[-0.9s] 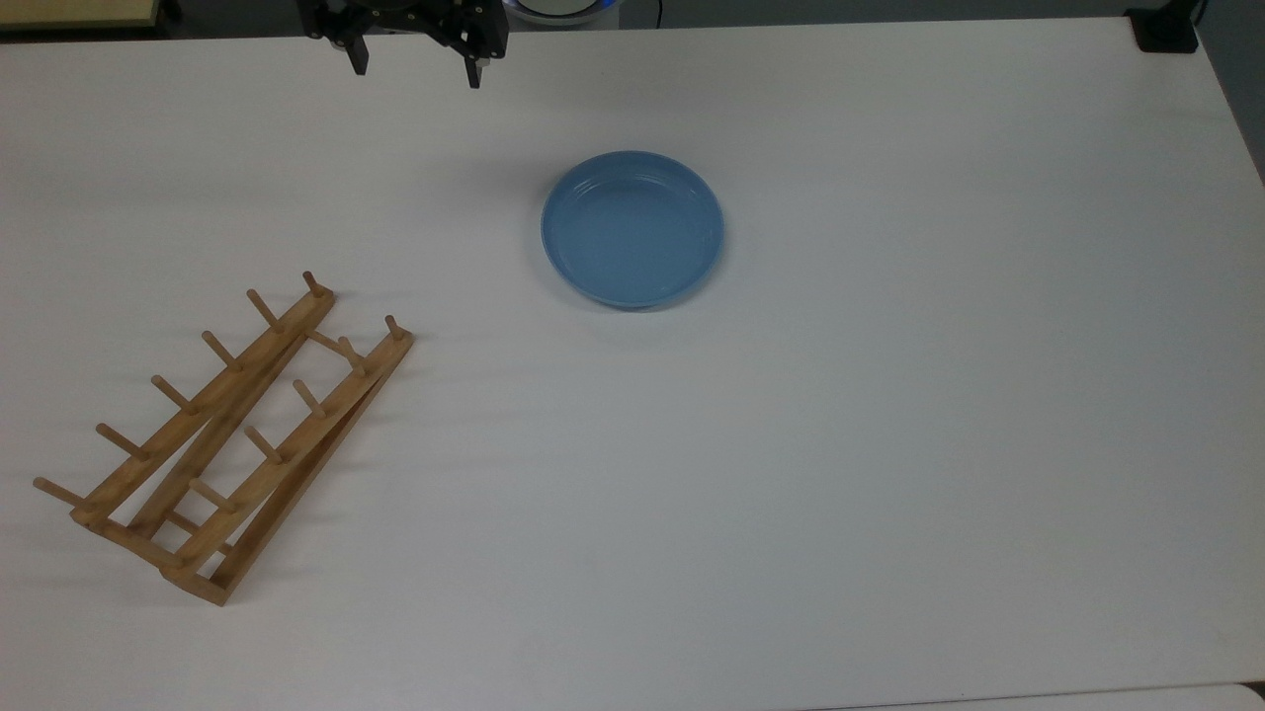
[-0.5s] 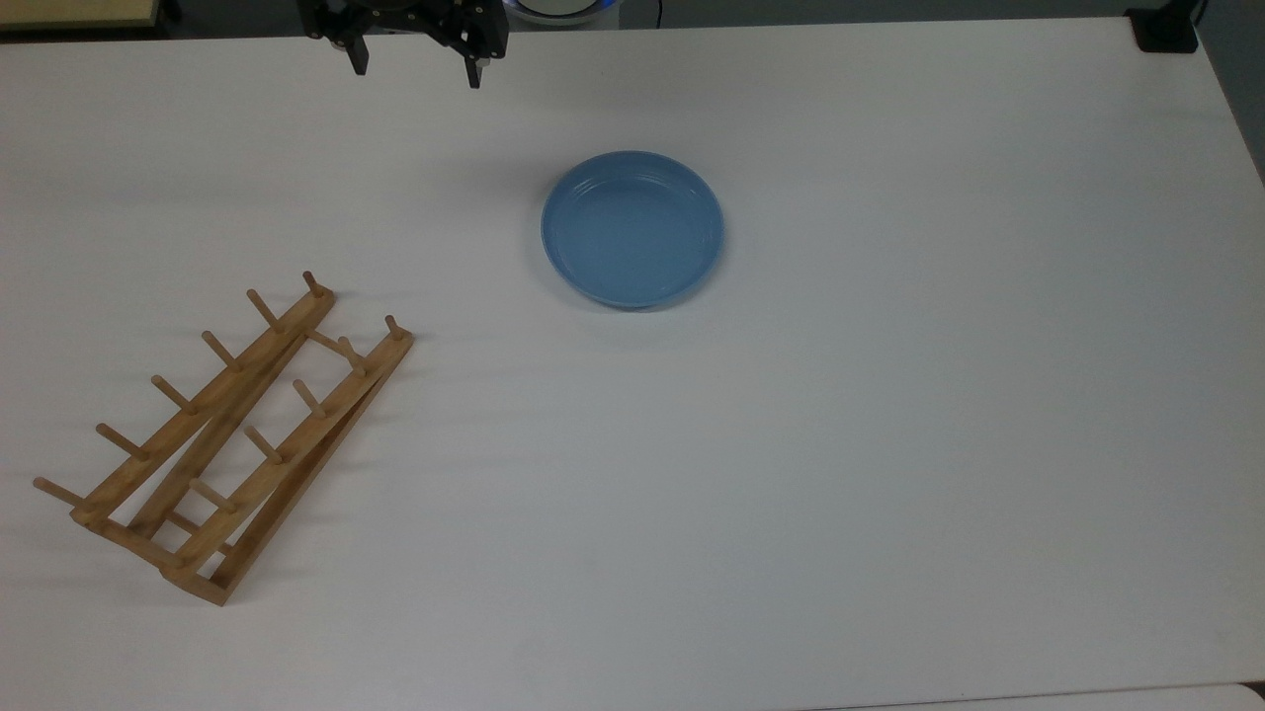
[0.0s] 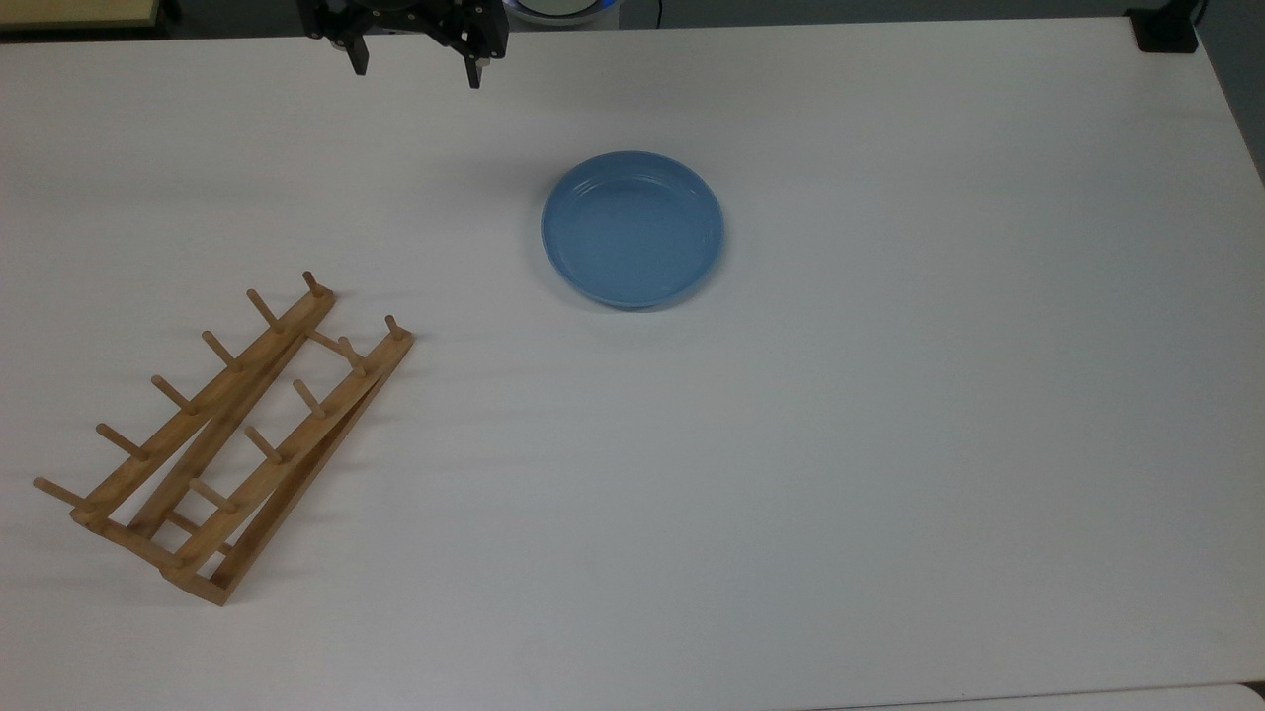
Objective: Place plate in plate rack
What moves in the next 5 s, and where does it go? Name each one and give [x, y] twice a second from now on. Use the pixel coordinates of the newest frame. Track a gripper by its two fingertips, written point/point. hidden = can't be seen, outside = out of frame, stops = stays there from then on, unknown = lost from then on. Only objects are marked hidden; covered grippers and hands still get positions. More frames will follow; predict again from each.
blue plate: [632, 229] [632, 229] [632, 229] [632, 229] [632, 229] [642, 237] [646, 245] [615, 257] [488, 323] [304, 368] [191, 391]
gripper: [369, 68]/[473, 79] [371, 80]/[476, 82] [395, 162]/[487, 151] [476, 237]/[516, 225] [531, 263]/[569, 249] [558, 274]/[579, 267] [565, 272]/[573, 269] [526, 268]/[531, 266] [371, 305]/[378, 305] [163, 316]/[171, 317] [36, 323]/[44, 325]

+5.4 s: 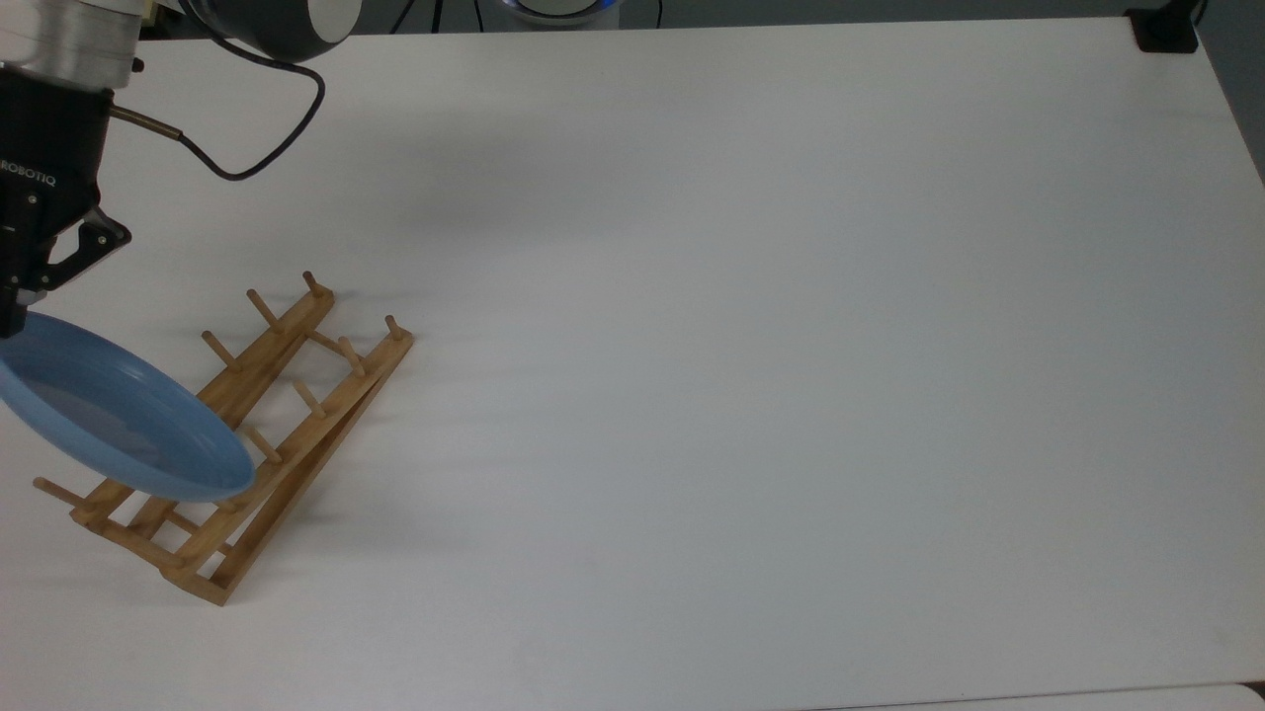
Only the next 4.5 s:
blue plate: [121, 405] [126, 406] [133, 404] [133, 412] [130, 428] [143, 431] [154, 432] stops
gripper: outside/[5, 332] outside/[7, 342] [2, 342]/[10, 344] [1, 357]/[9, 359] outside/[5, 369] [15, 376]/[23, 377] [40, 380]/[51, 381] outside/[101, 378] outside/[114, 367] [138, 255]/[249, 273]

